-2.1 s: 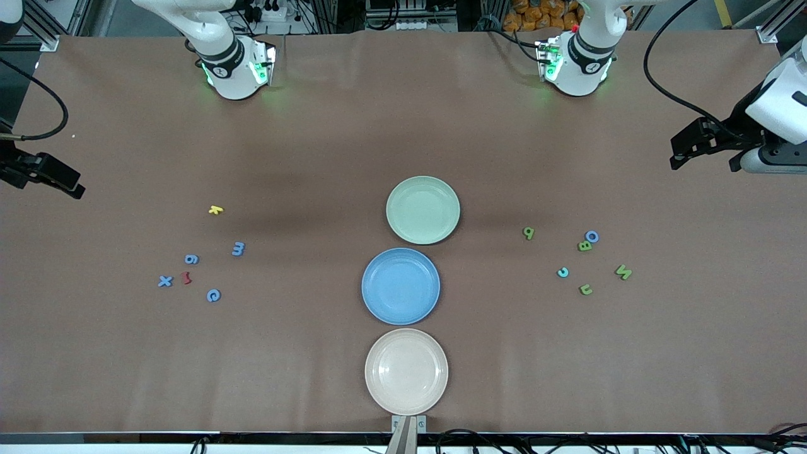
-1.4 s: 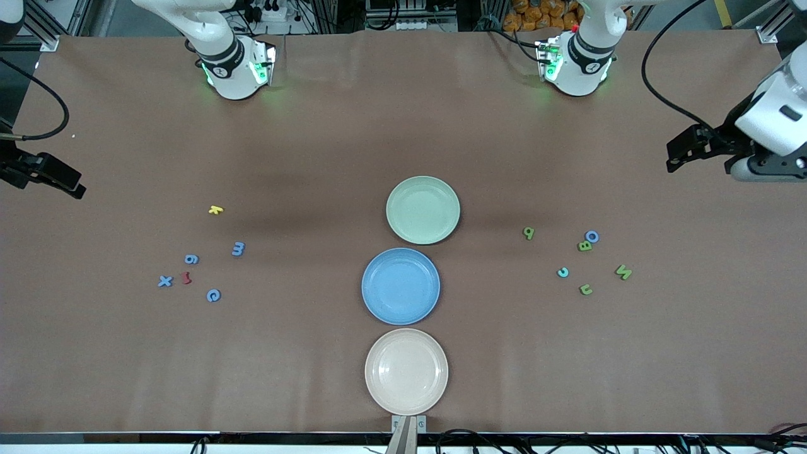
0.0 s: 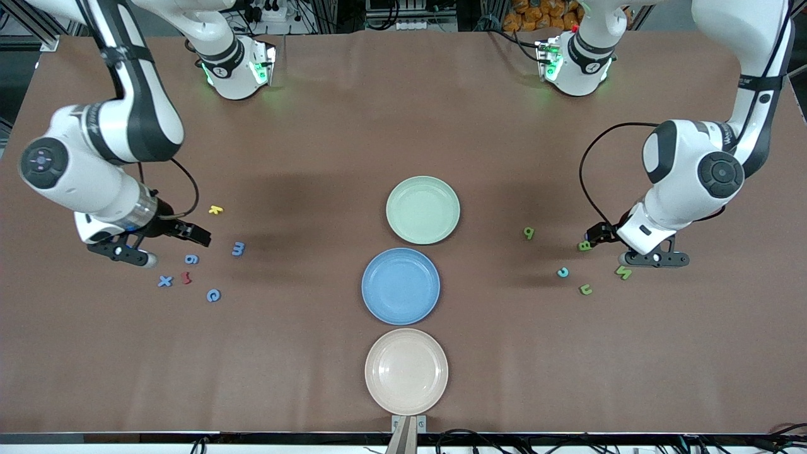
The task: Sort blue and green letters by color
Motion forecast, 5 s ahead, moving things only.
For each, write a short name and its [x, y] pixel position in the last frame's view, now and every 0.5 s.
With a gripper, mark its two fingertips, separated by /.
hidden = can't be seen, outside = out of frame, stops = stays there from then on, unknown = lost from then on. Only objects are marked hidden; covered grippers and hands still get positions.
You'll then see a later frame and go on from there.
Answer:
blue letter E: [238, 250] [238, 250] [238, 250] [238, 251] [235, 256] [241, 261] [274, 267] [338, 271] [372, 289] [376, 294] [380, 300]
robot's left gripper: [593, 245]/[629, 246] [587, 247]/[620, 249] [584, 246]/[614, 248] [578, 248]/[607, 249] [576, 248]/[603, 249] [575, 248]/[600, 249] [578, 250]/[593, 250] [579, 251]/[592, 252] [562, 257]/[575, 258] [499, 240]/[512, 239] [440, 220]/[452, 218]
robot's right gripper: [173, 233]/[207, 243] [209, 244]/[239, 254] [225, 242]/[253, 250] [232, 244]/[249, 248] [237, 246]/[245, 248] [231, 257]/[240, 259] [268, 263]/[278, 264] [338, 265]/[348, 265] [372, 286]/[382, 285] [361, 281]/[393, 279] [310, 285]/[345, 285]

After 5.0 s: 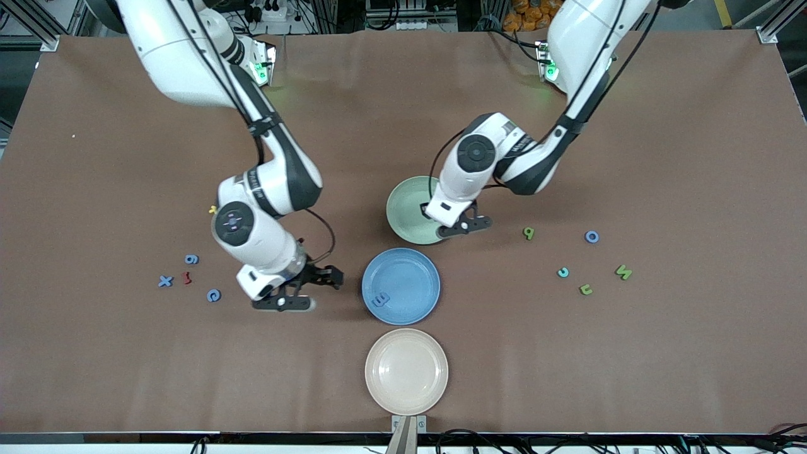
blue capital letter G: [213, 295] [213, 295] [213, 295] [213, 295] [213, 295] [213, 295] [213, 295] [213, 295] [218, 296] [229, 300] [274, 294]
robot's left gripper: [436, 219]/[448, 216] [416, 216]/[429, 212] [421, 234]/[450, 226] [480, 244]/[516, 242] [500, 238]/[535, 241] [528, 240]/[562, 246] [514, 227]/[543, 234] [513, 225]/[537, 232] [517, 226]/[539, 232] [523, 229]/[543, 235] [526, 231]/[537, 234]
robot's right gripper: [304, 286]/[339, 286] [221, 300]/[258, 295] [170, 295]/[204, 285] [180, 299]/[213, 290] [188, 297]/[221, 288] [199, 297]/[227, 289] [206, 297]/[228, 291] [208, 298]/[222, 294] [209, 298]/[220, 295] [220, 302]/[232, 299] [272, 304]/[284, 303]

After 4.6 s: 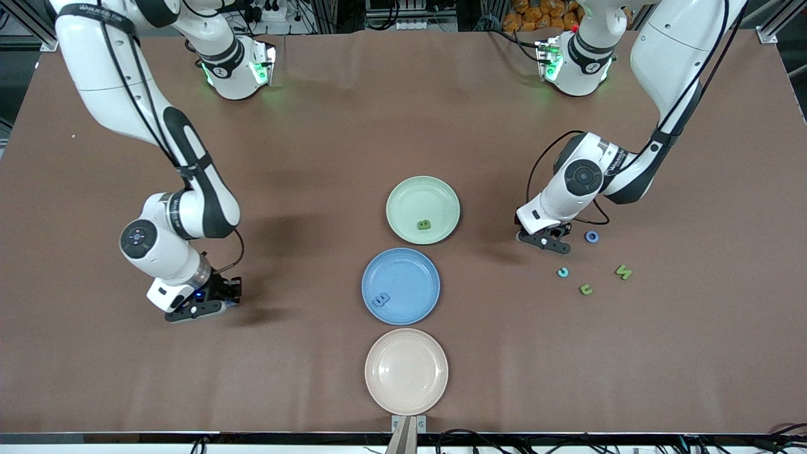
blue capital letter G: [231, 300] [280, 293] [329, 286] [379, 279] [378, 289] stops
robot's left gripper: [523, 229]/[543, 235] [527, 231]/[536, 234] [523, 234]/[533, 236] [489, 226]/[499, 228] [444, 209]/[454, 208] [424, 204]/[435, 203] [420, 211]/[453, 208] [500, 259]/[537, 260] [549, 282]/[585, 286] [569, 295]/[605, 300] [580, 303]/[613, 295]
robot's right gripper: [225, 303]/[237, 300] [280, 303]/[292, 302] [339, 289]/[352, 288] [371, 283]/[386, 281] [354, 279]/[388, 276] [287, 290]/[323, 288] [209, 294]/[243, 293] [160, 282]/[193, 284] [133, 269]/[162, 282] [138, 269]/[145, 299] [149, 270]/[150, 301]

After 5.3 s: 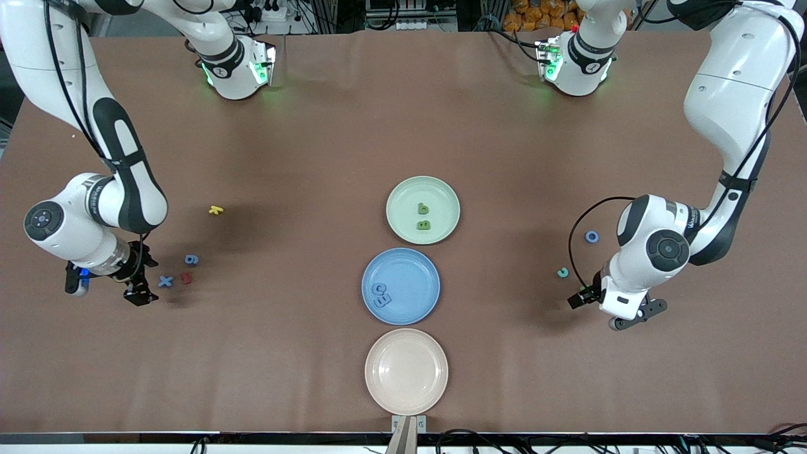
robot's left gripper: [576, 305]/[605, 291] [572, 301]/[596, 289] [573, 298]/[591, 289] [574, 295]/[583, 291] [526, 281]/[536, 278] [455, 245]/[465, 242] [418, 214]/[428, 212] [415, 220]/[440, 214] [500, 264]/[537, 263] [584, 262]/[620, 271] [614, 259]/[645, 274]
robot's right gripper: [154, 266]/[154, 297] [159, 262]/[158, 292] [161, 264]/[161, 294] [163, 267]/[162, 295] [164, 275]/[164, 292] [165, 286]/[164, 293] stops

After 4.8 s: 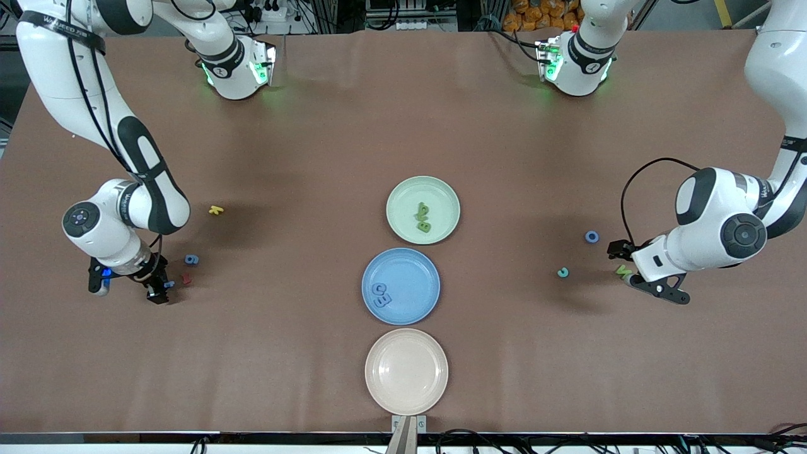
blue letter X: [168, 285] [167, 284] [169, 286] [189, 290] [225, 293] [258, 291] [300, 285] [357, 277] hidden hidden [425, 285]
green letter N: [623, 272] [623, 272] hidden hidden hidden [623, 280] hidden hidden hidden hidden [434, 218]
robot's left gripper: [612, 257]/[646, 269] [616, 262]/[645, 277] [618, 267]/[642, 281] [617, 267]/[639, 280] [626, 275]/[637, 281] [605, 284]/[617, 289] [532, 265]/[545, 267] [451, 225]/[463, 224] [429, 211]/[442, 209] [425, 217]/[457, 211] [476, 238]/[515, 229]
robot's right gripper: [168, 288]/[168, 288] [167, 287]/[167, 287] [167, 288]/[167, 288] [188, 294]/[188, 294] [230, 301]/[230, 301] [258, 298]/[258, 298] [298, 295]/[298, 295] [357, 287]/[357, 287] [388, 280]/[388, 280] [400, 285]/[401, 285] [396, 278]/[408, 289]

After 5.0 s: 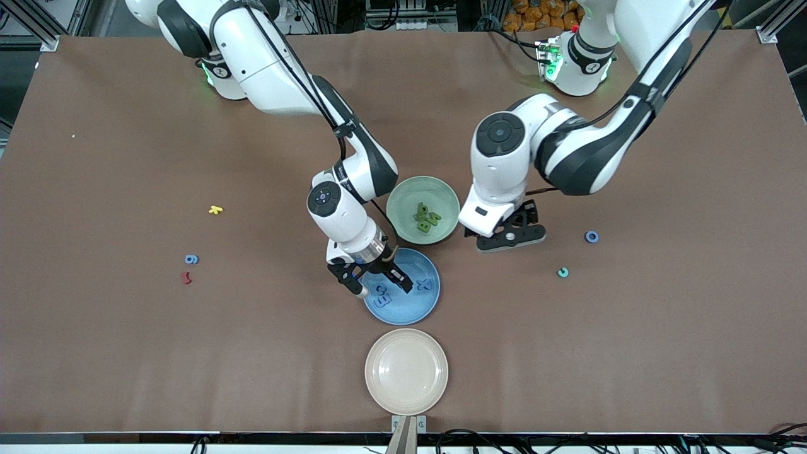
robot's left gripper: [479, 238]/[518, 230] [528, 249]/[571, 245] [578, 244]/[624, 247] [629, 213]/[680, 216] [668, 182]/[723, 185] [680, 164]/[736, 166] [675, 154]/[729, 157] [674, 148]/[728, 152] [673, 148]/[727, 152] [679, 149]/[735, 152] [679, 149]/[736, 151]
robot's right gripper: [395, 278]/[409, 289] [388, 278]/[407, 295] [334, 287]/[360, 305] [247, 284]/[276, 294] [174, 267]/[209, 268] [162, 259]/[195, 260] [163, 259]/[195, 260] [171, 262]/[202, 264] [181, 264]/[197, 265] stops

